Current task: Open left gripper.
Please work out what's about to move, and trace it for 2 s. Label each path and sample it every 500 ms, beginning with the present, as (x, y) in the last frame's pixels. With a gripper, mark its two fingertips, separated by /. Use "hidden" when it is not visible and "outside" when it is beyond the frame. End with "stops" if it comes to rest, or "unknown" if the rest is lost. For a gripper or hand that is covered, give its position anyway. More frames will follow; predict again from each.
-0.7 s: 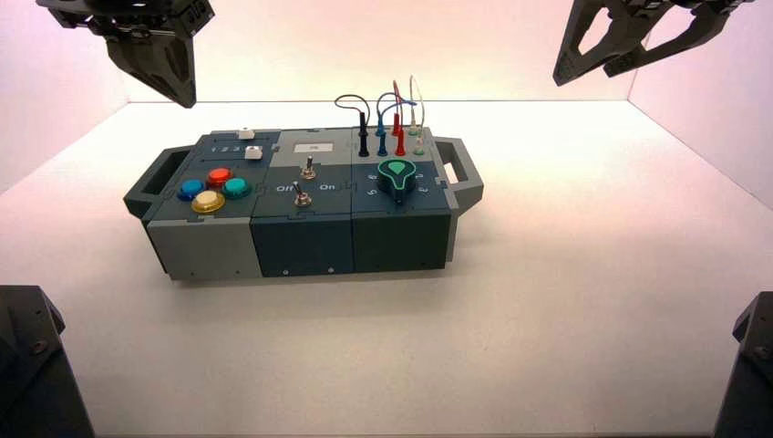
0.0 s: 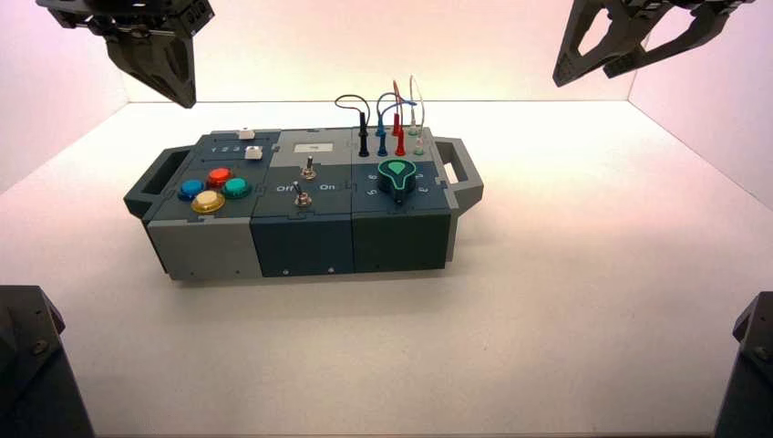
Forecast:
robot's left gripper: (182, 95)/(182, 95) (169, 92)/(195, 96) (131, 88)/(220, 97) stops

